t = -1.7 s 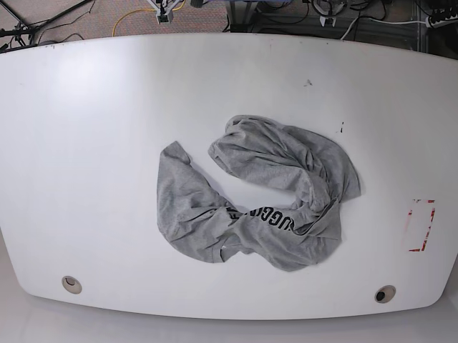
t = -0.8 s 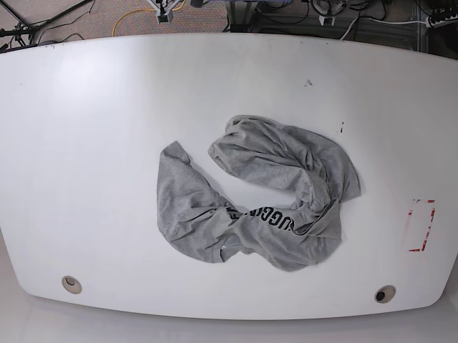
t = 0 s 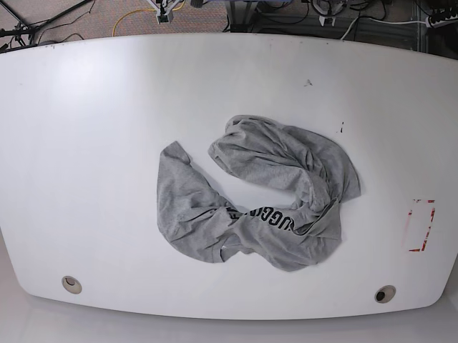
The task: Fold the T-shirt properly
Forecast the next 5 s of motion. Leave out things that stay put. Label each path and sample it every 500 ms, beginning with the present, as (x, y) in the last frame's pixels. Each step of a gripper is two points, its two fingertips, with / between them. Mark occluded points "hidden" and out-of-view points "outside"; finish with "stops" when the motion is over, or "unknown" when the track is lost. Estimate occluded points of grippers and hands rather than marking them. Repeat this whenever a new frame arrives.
robot's left gripper: (322, 2)/(307, 1) (322, 2)/(307, 2) (322, 1)/(307, 1) (322, 3)/(307, 2) (322, 4)/(307, 3) (322, 4)/(307, 4) (319, 1)/(304, 1) (322, 5)/(307, 5) (323, 5)/(308, 5) (331, 3)/(316, 2) outside
robot's right gripper: (181, 1)/(179, 1) (181, 3)/(179, 3) (182, 5)/(179, 5) (181, 3)/(179, 3) (181, 2)/(179, 2) (181, 2)/(178, 2) (182, 1)/(179, 1) (184, 10)/(182, 10) (184, 8)/(182, 8) (190, 1)/(188, 1) outside

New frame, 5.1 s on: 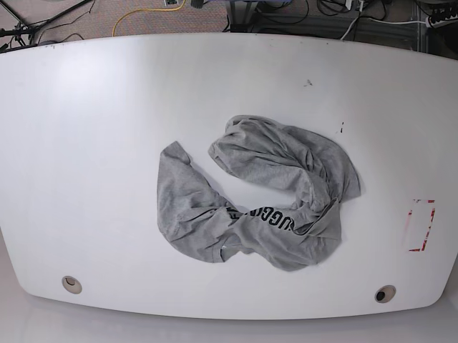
robot's left gripper: outside outside outside (390, 13)/(371, 8) (409, 45)/(390, 41) (411, 64)/(383, 61) (411, 80)/(383, 78) (410, 100)/(381, 99) (409, 99)/(381, 98) (397, 99)/(368, 95) (395, 97)/(366, 93)
robot's right gripper: outside outside outside outside (155, 25)/(152, 25) (154, 74)/(151, 74) (174, 124)/(153, 128) (193, 183)/(161, 191) (196, 220)/(166, 227) (191, 247)/(162, 252) (178, 251)/(152, 253)

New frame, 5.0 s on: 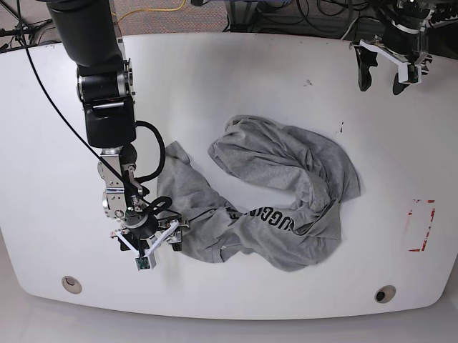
grey T-shirt with black lettering: (262, 197) (262, 197) (259, 192) (256, 187) (253, 182) (245, 164) (236, 146) (231, 135) stops
robot's left gripper: (395, 97)/(366, 93) (394, 93)/(366, 89) (394, 93)/(366, 90) (395, 94)/(366, 90) (385, 98)/(357, 92) (386, 112)/(357, 105) (379, 112)/(352, 102) (381, 118)/(353, 108) (386, 118)/(358, 108) stops
robot's right gripper: (178, 251)/(152, 253) (176, 236)/(151, 237) (196, 225)/(172, 226) (185, 219)/(183, 219) (171, 176)/(169, 176) (169, 114)/(167, 114) (165, 87)/(163, 88) (185, 93)/(147, 100) (166, 140)/(129, 143) (153, 139)/(122, 141) (150, 136)/(128, 137)

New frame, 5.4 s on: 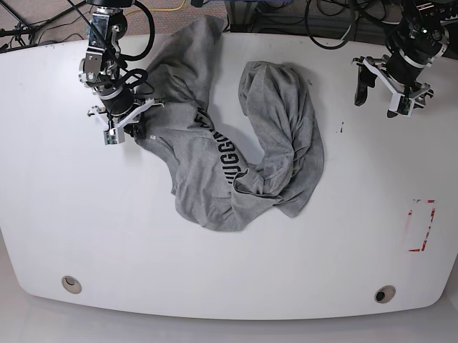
grey T-shirt with black lettering: (232, 134) (233, 133) (233, 133) (233, 133) (233, 133) (234, 132) (242, 129) (258, 128) (275, 157) (291, 214) (304, 265)
robot's left gripper: (387, 119)/(360, 109) (389, 135)/(362, 128) (371, 161)/(343, 157) (339, 174)/(313, 170) (316, 188)/(295, 185) (297, 184)/(294, 184) (326, 175)/(325, 175) (357, 185)/(356, 185) (382, 211)/(381, 210) (426, 263)/(425, 262) (453, 310)/(452, 310)
robot's right gripper: (141, 136)/(140, 136) (147, 127)/(145, 127) (152, 125)/(150, 125) (151, 125)/(149, 126) (150, 126)/(148, 126) (151, 126)/(149, 126) (147, 127)/(146, 127) (146, 145)/(144, 145) (131, 202)/(129, 202) (105, 272)/(103, 272) (78, 334)/(76, 334)

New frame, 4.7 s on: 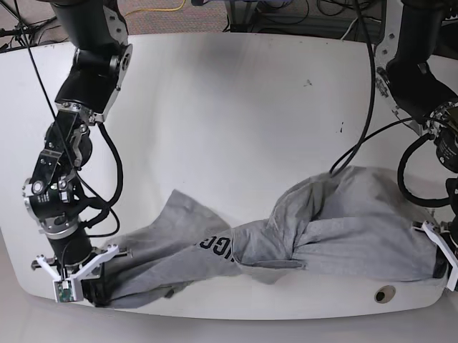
grey T-shirt with black lettering: (298, 240) (308, 281) (315, 294) (291, 238) (273, 185) (276, 151) (279, 135) (283, 124) (286, 118) stops
robot's left gripper: (437, 279)/(436, 279) outside outside (445, 281)/(444, 281) (428, 207)/(427, 207) (431, 151)/(430, 150) (434, 109)/(433, 108) (454, 112)/(430, 104) outside/(435, 122) outside/(447, 148) outside/(435, 167)
robot's right gripper: (98, 300)/(96, 300) outside outside (77, 300)/(75, 300) (92, 210)/(90, 210) (109, 144)/(107, 144) (117, 118)/(115, 118) (117, 118)/(115, 118) (119, 125)/(117, 125) (119, 128)/(117, 128) (120, 129)/(118, 129)

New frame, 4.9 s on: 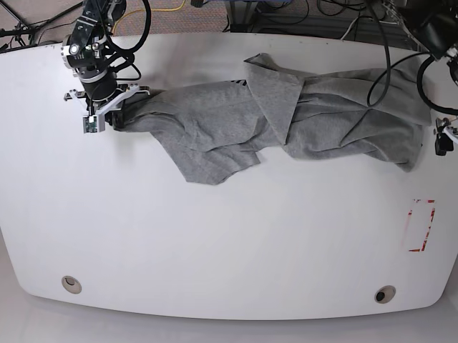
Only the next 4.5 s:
grey T-shirt with black lettering: (288, 117) (288, 118) (288, 118) (287, 119) (286, 124) (285, 129) (287, 166) (291, 204) (289, 248) (295, 295)
robot's left gripper: outside/(440, 160) (434, 169)/(409, 170) (423, 158)/(399, 158) (412, 156)/(408, 156) (407, 156)/(406, 156) (419, 188)/(418, 187) (430, 221)/(429, 221) (445, 260)/(444, 260) outside outside
robot's right gripper: (119, 128)/(117, 128) (121, 131)/(119, 131) (122, 130)/(120, 130) (124, 130)/(122, 130) (123, 130)/(122, 130) (119, 148)/(117, 148) (95, 185)/(93, 185) (64, 231)/(62, 231) (36, 283)/(34, 283) outside

